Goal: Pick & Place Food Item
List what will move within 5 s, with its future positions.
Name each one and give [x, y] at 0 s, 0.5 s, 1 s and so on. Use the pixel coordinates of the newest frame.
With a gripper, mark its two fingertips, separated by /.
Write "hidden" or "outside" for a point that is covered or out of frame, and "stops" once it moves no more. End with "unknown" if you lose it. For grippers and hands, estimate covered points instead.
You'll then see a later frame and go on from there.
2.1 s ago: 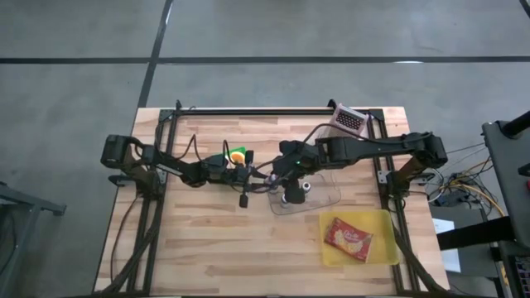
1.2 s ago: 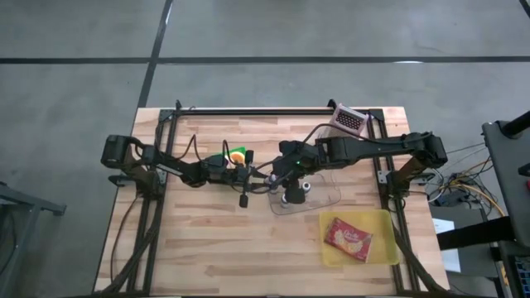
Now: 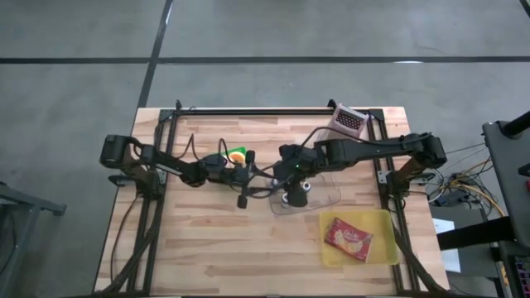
small white-topped bottle: [274, 181] [278, 184] [284, 186] [291, 188] [300, 196] [304, 199] [303, 201] stops
robot's left gripper: [273, 179]/[272, 189] [268, 180]/[262, 199] [255, 177]/[250, 197] [252, 174]/[248, 194] stops
robot's right gripper: [275, 186]/[274, 179] [277, 187]/[276, 180] [287, 181]/[287, 174] [296, 189]/[295, 182] [304, 197]/[305, 190] [312, 195]/[312, 188] [309, 202]/[309, 195] [301, 204]/[301, 198] stops

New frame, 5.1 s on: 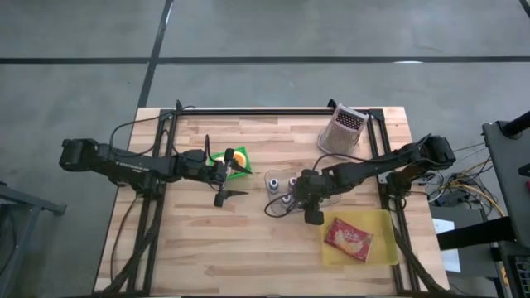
robot's left gripper: [252, 174]/[248, 193] [252, 174]/[248, 193] [252, 174]/[248, 194] [252, 174]/[248, 194] [252, 174]/[248, 193] [246, 183]/[240, 202] [216, 185]/[206, 205] [211, 188]/[201, 207] [214, 187]/[206, 205] [213, 184]/[205, 203] [215, 181]/[209, 199]
robot's right gripper: [300, 207]/[299, 201] [299, 207]/[299, 201] [300, 209]/[300, 198] [295, 209]/[295, 196] [287, 206]/[286, 192] [286, 207]/[282, 191] [335, 217]/[324, 200] [351, 213]/[341, 197] [347, 220]/[337, 206] [347, 216]/[339, 201] [343, 200]/[339, 184]

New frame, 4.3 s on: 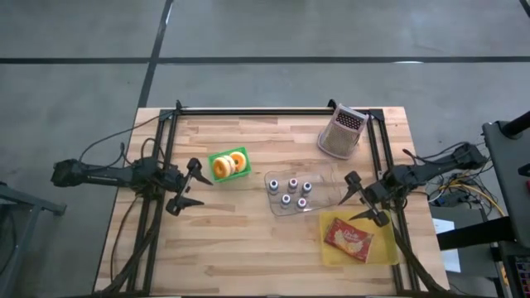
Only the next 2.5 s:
robot's right gripper: [349, 219]/[339, 205] [340, 201]/[336, 185] [343, 204]/[339, 188] stops

